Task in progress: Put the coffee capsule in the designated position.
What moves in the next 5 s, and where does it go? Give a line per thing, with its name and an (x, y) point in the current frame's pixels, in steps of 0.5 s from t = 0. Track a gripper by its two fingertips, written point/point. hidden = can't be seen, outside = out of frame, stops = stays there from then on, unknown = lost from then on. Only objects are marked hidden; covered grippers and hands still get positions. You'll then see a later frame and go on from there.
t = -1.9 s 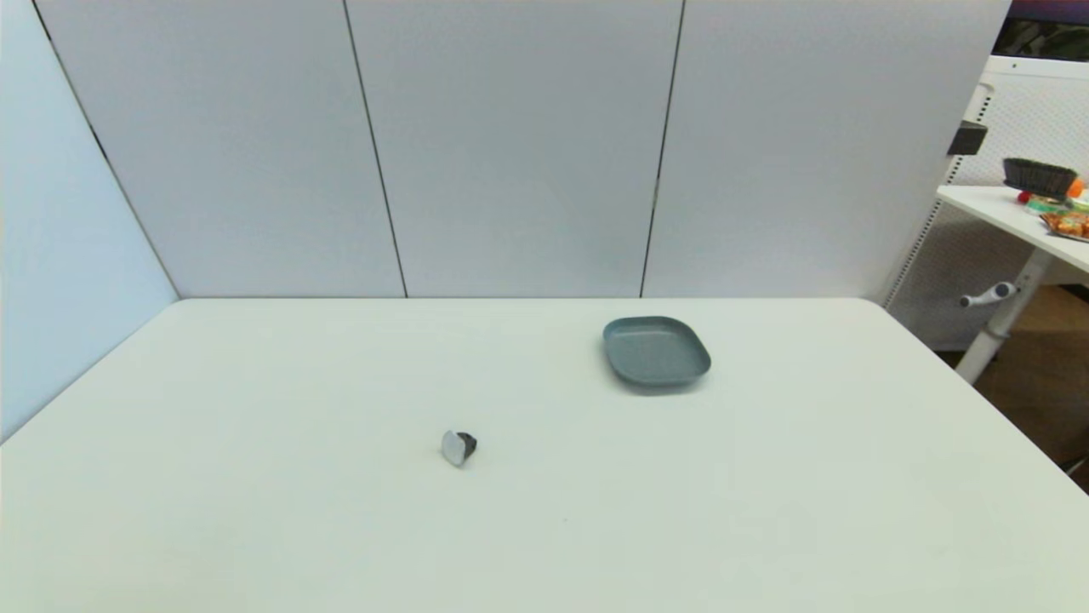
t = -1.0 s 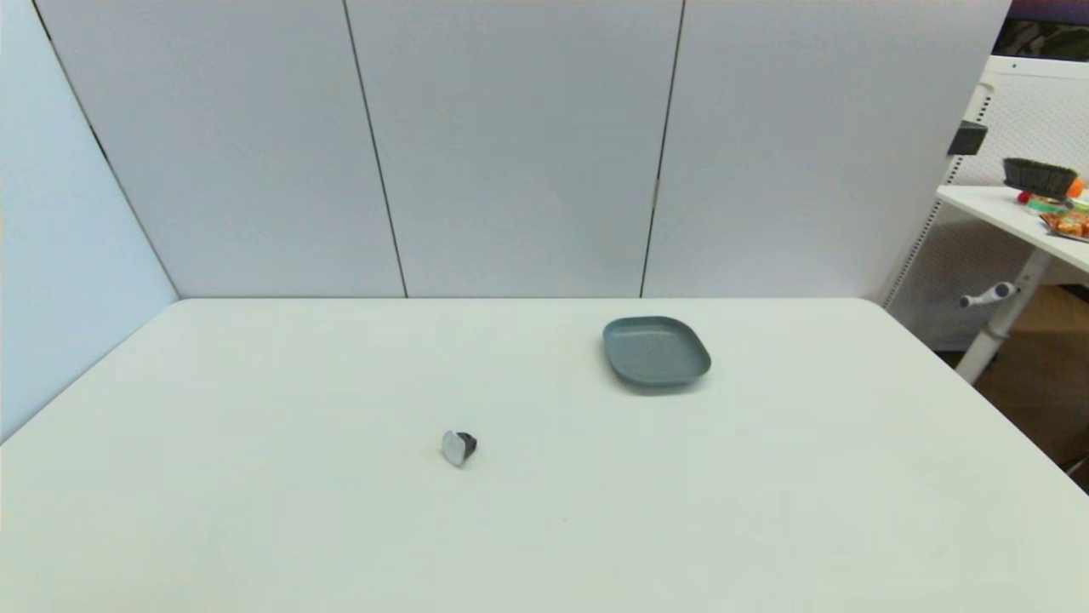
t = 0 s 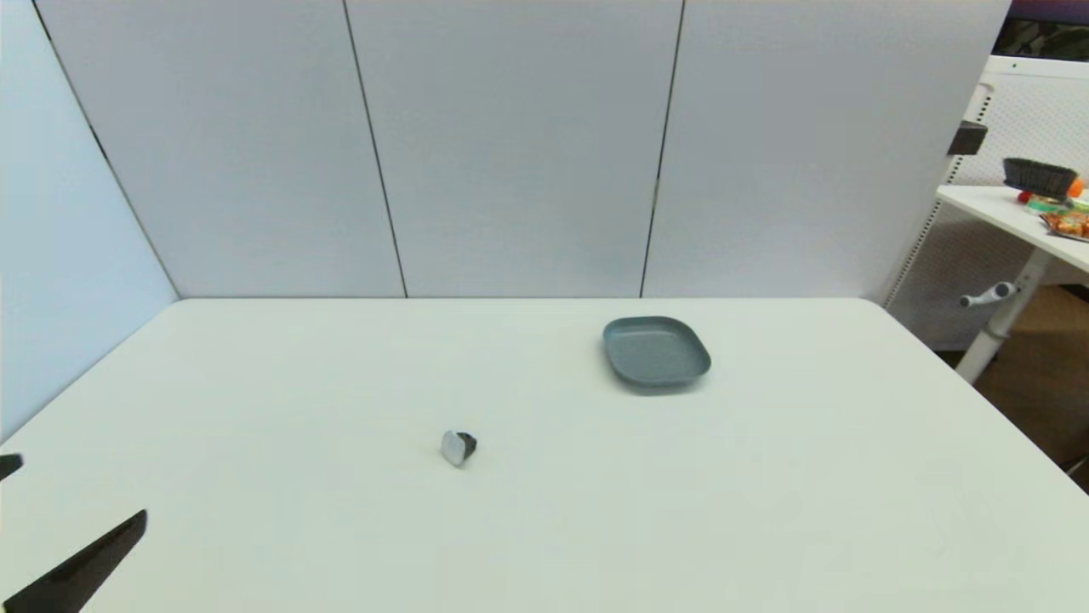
robot's left gripper: (37, 459)/(156, 514) (289, 395)/(363, 459) (414, 406)/(477, 468) (434, 409)/(497, 464) (424, 423)/(488, 473) (431, 421)/(496, 465) (436, 427)/(501, 465) stops

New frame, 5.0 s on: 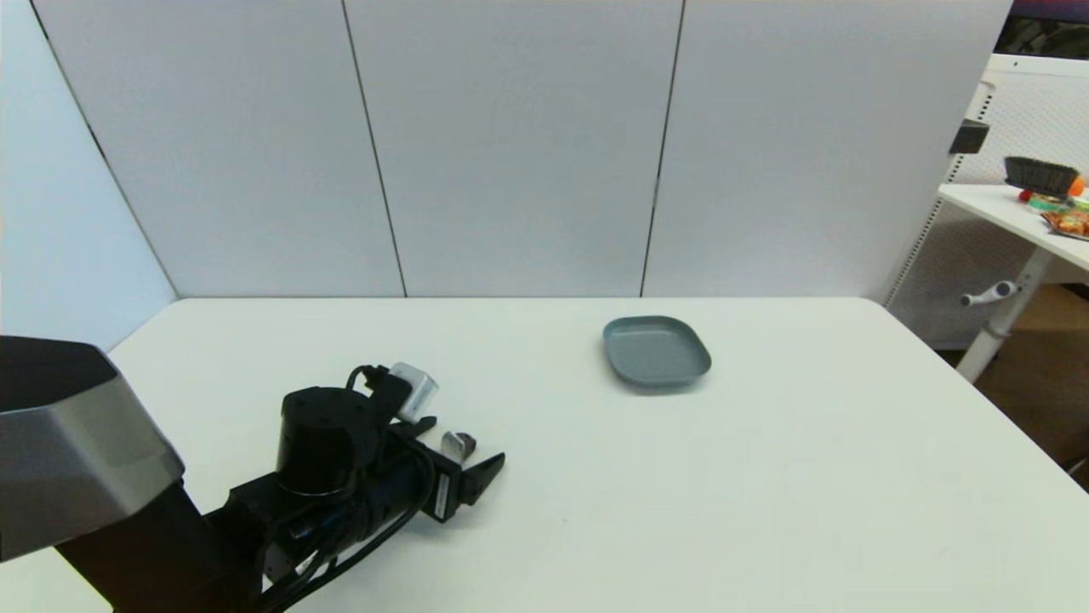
black coffee capsule with silver lid: (458, 448) (458, 448) (458, 448) (458, 448) (458, 448) (458, 448) (458, 448) (458, 448) (454, 447) (448, 445) (446, 426)
robot's left gripper: (439, 428)/(505, 462) (427, 410)/(495, 444) (452, 376)/(520, 413) (434, 373)/(504, 409) (417, 411)/(486, 452) (422, 423)/(490, 466) (428, 420)/(495, 461) (432, 418)/(498, 458) (432, 421)/(496, 460) (447, 435)/(474, 451) (449, 430)/(469, 441)

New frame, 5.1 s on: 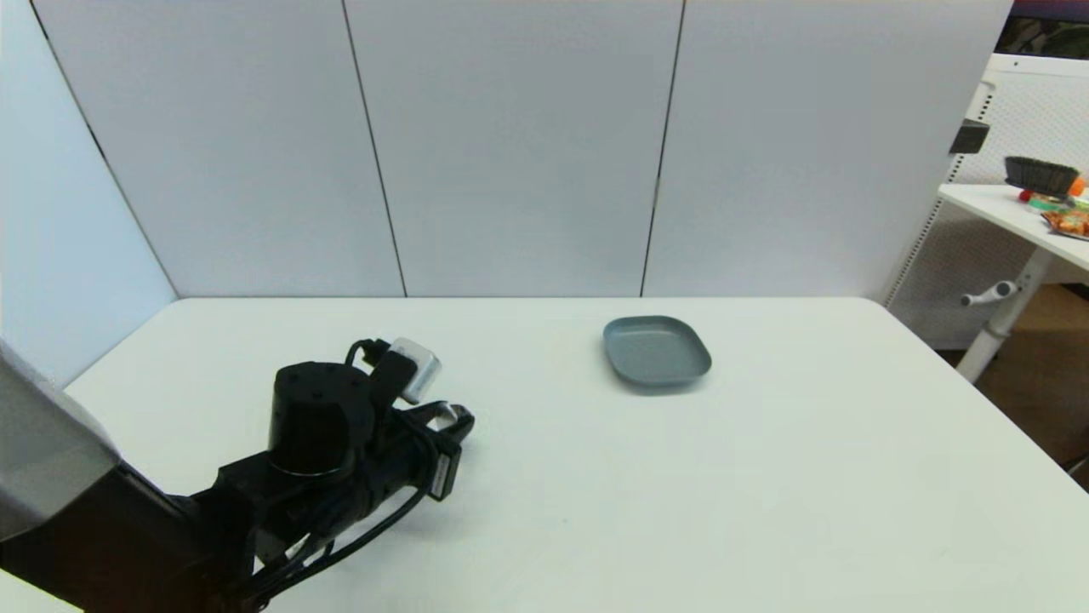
black coffee capsule with silver lid: (446, 419) (494, 306) (551, 276) hidden hidden hidden (568, 335) stops
robot's left gripper: (452, 411)/(473, 422) (498, 290)/(520, 299) (550, 269)/(570, 276) (562, 313)/(579, 321) (563, 323)/(583, 332) (550, 310)/(593, 330) (493, 290)/(555, 319) (298, 335)/(384, 389) (13, 503)/(132, 548) outside/(98, 606) outside

